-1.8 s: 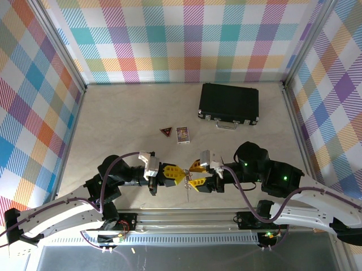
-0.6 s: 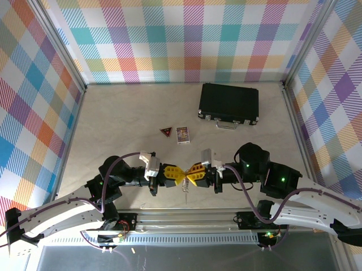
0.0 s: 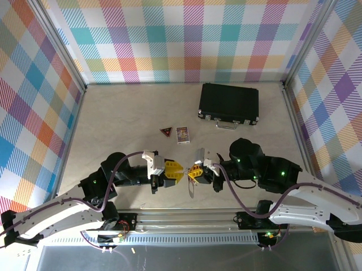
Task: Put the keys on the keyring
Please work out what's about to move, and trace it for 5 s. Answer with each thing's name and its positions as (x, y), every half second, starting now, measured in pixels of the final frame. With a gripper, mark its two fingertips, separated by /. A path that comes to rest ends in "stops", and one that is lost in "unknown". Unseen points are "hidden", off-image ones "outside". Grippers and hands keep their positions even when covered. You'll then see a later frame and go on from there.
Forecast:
metal keyring holder plate: (191, 185) (192, 187) (191, 189) (190, 189) (188, 190) (186, 190) (184, 189) (181, 191) (179, 189) (180, 190) (177, 191)
key with red tag: (192, 180) (193, 181) (193, 181) (192, 181) (190, 181) (188, 181) (187, 180) (184, 180) stops
robot's left gripper: (183, 169)/(183, 175) (185, 170)/(186, 178) (189, 175)/(189, 176) (188, 174)/(188, 175) (186, 175)/(185, 176) (185, 176)/(185, 176) (185, 176)/(185, 177) (184, 176)/(184, 177) (183, 174)/(183, 177) (181, 177)/(181, 177) (178, 178)/(178, 178)
robot's right gripper: (189, 174)/(189, 174) (192, 176)/(192, 176) (191, 177)/(191, 176) (192, 179)/(193, 172) (192, 184)/(192, 169) (192, 184)/(192, 170) (190, 184)/(190, 173) (186, 179)/(185, 176) (184, 176)/(184, 175) (183, 178)/(183, 178) (183, 181)/(183, 174)

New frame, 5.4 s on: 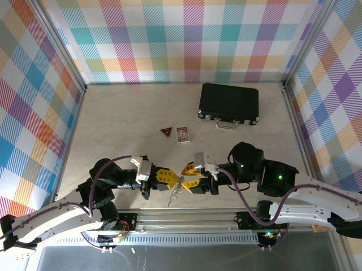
metal keyring holder plate: (175, 192) (184, 193) (181, 191) (181, 190) (183, 191) (185, 189) (184, 189) (181, 188) stops
robot's left gripper: (178, 178)/(178, 179) (181, 178)/(181, 178) (181, 174)/(181, 176) (182, 177)/(182, 177) (184, 176)/(184, 176) (185, 175)/(185, 176) (184, 172)/(184, 175) (182, 175)/(182, 175) (183, 176)/(183, 177) (182, 174)/(182, 176) (181, 174)/(181, 174)
robot's right gripper: (182, 184)/(182, 175) (182, 180)/(182, 179) (182, 177)/(182, 177) (185, 179)/(185, 179) (185, 179)/(185, 176) (186, 177)/(186, 177) (184, 176)/(184, 175) (183, 177)/(183, 176) (182, 179)/(182, 177) (184, 176)/(184, 175) (183, 175)/(184, 174)

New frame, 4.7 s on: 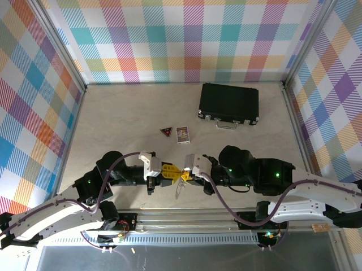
robot's right gripper: (183, 175)/(183, 175) (182, 174)/(183, 174) (183, 177)/(183, 175) (186, 174)/(186, 174) (186, 175)/(186, 174) (190, 176)/(190, 173) (193, 183)/(194, 171) (188, 182)/(189, 170) (187, 177)/(188, 172) stops

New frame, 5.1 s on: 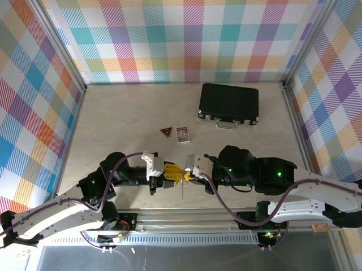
robot's right gripper: (185, 175)/(185, 174) (184, 175)/(184, 174) (183, 176)/(184, 173) (185, 175)/(185, 174) (183, 174)/(183, 173) (184, 176)/(184, 170) (184, 175)/(185, 173) (180, 178)/(181, 174) (186, 180)/(187, 170) (180, 180)/(181, 170) (179, 176)/(180, 173)

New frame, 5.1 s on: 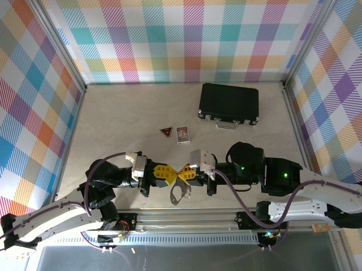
metal keyring holder plate: (179, 191) (180, 191) (170, 184) (169, 186) (171, 190) (171, 190) (171, 190) (172, 193) (173, 190) (176, 183) (170, 184)
key with red tag: (182, 174) (180, 174) (180, 175) (179, 177) (179, 176) (179, 179) (178, 177) (177, 177) (176, 175) (176, 171) (174, 169)
robot's left gripper: (177, 174)/(177, 174) (177, 172)/(177, 174) (174, 174)/(174, 174) (173, 175)/(173, 175) (174, 175)/(174, 176) (172, 175)/(172, 176) (172, 174)/(172, 175) (171, 175)/(171, 175) (169, 172)/(169, 173) (170, 170)/(170, 170) (168, 169)/(168, 170)
robot's right gripper: (180, 175)/(180, 175) (178, 174)/(179, 174) (181, 182)/(183, 171) (180, 183)/(181, 175) (179, 181)/(179, 178) (183, 186)/(183, 174) (177, 187)/(178, 176) (176, 180)/(176, 177) (178, 178)/(178, 178) (179, 174)/(179, 174) (178, 171)/(178, 170)

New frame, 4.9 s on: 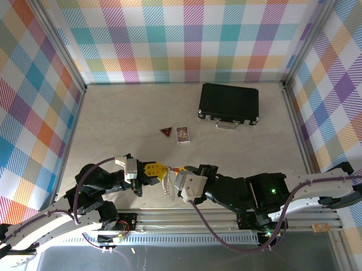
metal keyring holder plate: (169, 185) (171, 181) (169, 182) (170, 170) hidden hidden (193, 155) (194, 156) (197, 157) stops
key with red tag: (175, 169) (173, 165) (171, 163) (175, 154) hidden hidden hidden hidden hidden hidden (215, 158)
robot's left gripper: (168, 169)/(168, 170) (170, 170)/(170, 170) (170, 169)/(170, 170) (163, 159)/(169, 182) (159, 155)/(170, 177) (154, 152)/(169, 170) (154, 152)/(169, 169) (157, 153)/(172, 169) (159, 152)/(175, 169) stops
robot's right gripper: (178, 171)/(178, 171) (177, 165)/(177, 165) (174, 165)/(174, 164) (177, 157)/(178, 157) (185, 145)/(185, 144) (196, 138)/(196, 137) (198, 141)/(198, 141) (206, 147)/(206, 146) (216, 154)/(217, 154) (218, 156)/(219, 156) (219, 153)/(227, 151)

